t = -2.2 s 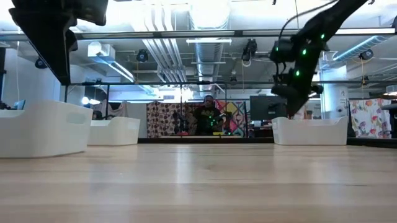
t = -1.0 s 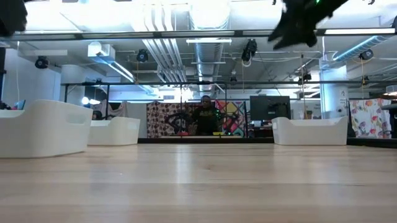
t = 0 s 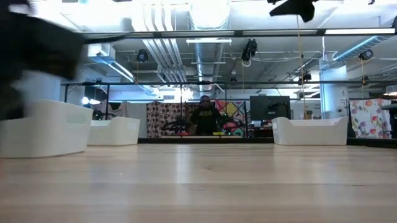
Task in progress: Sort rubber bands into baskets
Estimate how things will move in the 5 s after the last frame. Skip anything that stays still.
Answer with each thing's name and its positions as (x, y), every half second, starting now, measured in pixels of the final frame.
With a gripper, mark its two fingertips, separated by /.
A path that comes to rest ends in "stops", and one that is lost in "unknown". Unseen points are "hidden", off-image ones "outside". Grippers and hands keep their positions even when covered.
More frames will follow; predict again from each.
orange rubber band: hidden (230, 125) (239, 137) (245, 149) (242, 152) (257, 134) (285, 104) hidden hidden hidden hidden
robot's left gripper: outside (203, 117)/(203, 117) (249, 118)/(249, 118) (216, 149)/(222, 144) (159, 103)/(166, 95) (105, 74)/(108, 62) (24, 82)/(23, 66) (3, 84)/(1, 67) outside outside outside
robot's right gripper: (266, 4)/(269, 14) (278, 11)/(275, 23) (299, 81)/(290, 90) (273, 129)/(265, 132) (247, 163)/(240, 160) (244, 157)/(244, 156) (267, 89)/(267, 89) (300, 121)/(301, 121) (290, 111)/(299, 109) (274, 72)/(283, 73) (270, 73)/(279, 74)

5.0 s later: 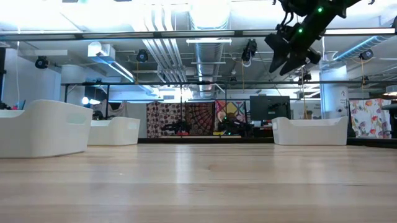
orange rubber band: hidden hidden hidden (234, 143) (207, 137) (180, 131) (176, 138) (172, 145) (182, 142) (245, 104) (287, 104)
white plastic basket: (43, 129) (43, 129) (43, 129) (43, 129) (43, 129) (43, 129) (43, 129) (43, 129) (42, 127) (37, 121) (36, 127)
robot's left gripper: outside outside (211, 118)/(211, 118) (270, 143)/(270, 143) (248, 131)/(252, 131) (179, 114)/(181, 112) (175, 117)/(178, 112) (154, 145)/(155, 141) (131, 148)/(128, 145) (31, 94)/(9, 63) (35, 39)/(8, 1)
robot's right gripper: (270, 73)/(279, 74) (260, 50)/(267, 54) (280, 70)/(274, 76) (320, 120)/(307, 123) (289, 134)/(277, 133) (241, 139)/(236, 138) (199, 137)/(203, 134) (163, 157)/(169, 156) (171, 167)/(171, 167) (250, 102)/(250, 102) (294, 106)/(294, 106)

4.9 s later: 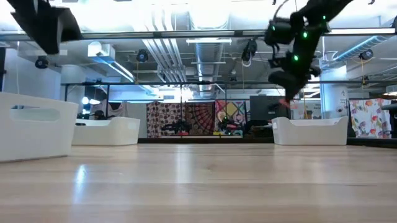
orange rubber band: hidden hidden hidden hidden hidden hidden (208, 107) (233, 139) (238, 148) (233, 149) (226, 151)
robot's left gripper: (51, 52)/(30, 21) outside outside outside outside outside (170, 93)/(170, 93) (237, 141)/(237, 141) (237, 156)/(237, 156) (231, 158)/(231, 158) (215, 157)/(216, 156)
robot's right gripper: (287, 102)/(287, 101) (300, 124)/(300, 124) (290, 117)/(297, 116) (272, 66)/(279, 69) (266, 58)/(272, 62) (255, 57)/(257, 60) (270, 69)/(262, 75) (321, 124)/(306, 124) (276, 130)/(264, 127) (248, 154)/(244, 150) (242, 154)/(242, 154)

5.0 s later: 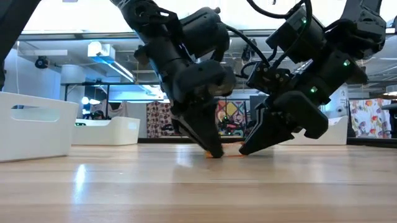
orange rubber band: (226, 151) (261, 135) (265, 89) hidden hidden hidden hidden hidden hidden hidden hidden
white plastic basket: (36, 127) (36, 127) (36, 127) (40, 127) (45, 127) (53, 129) stops
robot's left gripper: (215, 157)/(216, 156) (176, 96)/(178, 94) (57, 92)/(56, 83) (20, 115)/(11, 109) (69, 131)/(62, 129) (89, 93)/(85, 93) (163, 35)/(165, 26) (160, 34)/(157, 23) (127, 57)/(118, 47) (125, 58)/(114, 48) (110, 53)/(104, 47)
robot's right gripper: (242, 154)/(242, 154) (266, 139)/(266, 139) (267, 82)/(268, 82) (294, 103)/(294, 103) (299, 115)/(304, 113) (296, 100)/(304, 101) outside outside outside outside (268, 127)/(268, 127)

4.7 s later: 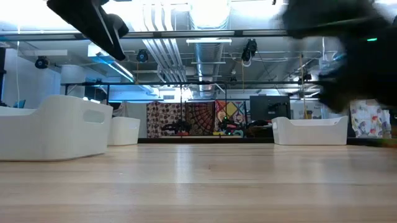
orange rubber band: hidden hidden (232, 144) (232, 144) (233, 145) (232, 136) (232, 76) (224, 109) (221, 135) (218, 143) (217, 148)
green rubber band: hidden hidden (230, 147) (230, 147) (230, 146) (230, 140) (231, 83) (223, 114) (219, 140) (215, 147) (212, 152)
green rubber band: (383, 144) (374, 149) (364, 153) (360, 155) stops
robot's left gripper: (121, 58)/(111, 51) (111, 48)/(110, 41) (146, 52)/(149, 41) (178, 98)/(181, 92) (158, 82)/(160, 75) (152, 70)/(154, 63) (151, 71)/(152, 64) (166, 50)/(167, 41) (152, 65)/(153, 56) (136, 68)/(136, 59) (138, 68)/(140, 59)
robot's right gripper: outside (234, 116)/(234, 116) (234, 106)/(235, 112) (242, 86)/(242, 91) (230, 134)/(231, 134) (232, 142)/(232, 142) (227, 64)/(227, 64) (226, 99)/(226, 99) (207, 132)/(210, 133) (209, 129)/(211, 132) (205, 137)/(208, 138)

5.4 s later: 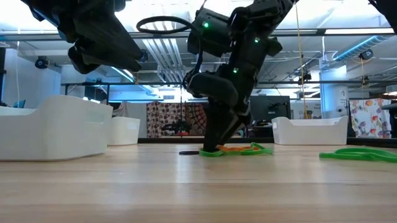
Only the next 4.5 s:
orange rubber band: (218, 148) (213, 131) (252, 121) (291, 110) hidden hidden hidden hidden hidden hidden
robot's left gripper: (139, 68)/(141, 59) (141, 67)/(143, 59) (141, 67)/(143, 59) (141, 68)/(143, 59) (128, 18)/(127, 1) outside outside outside outside outside
robot's right gripper: (209, 155)/(212, 155) (210, 124)/(210, 124) (251, 85)/(251, 85) (291, 105)/(292, 105) (306, 127)/(311, 125) (275, 96)/(280, 96) (240, 105)/(241, 106) (229, 141)/(229, 141) (233, 149)/(232, 148) (237, 151)/(237, 151)

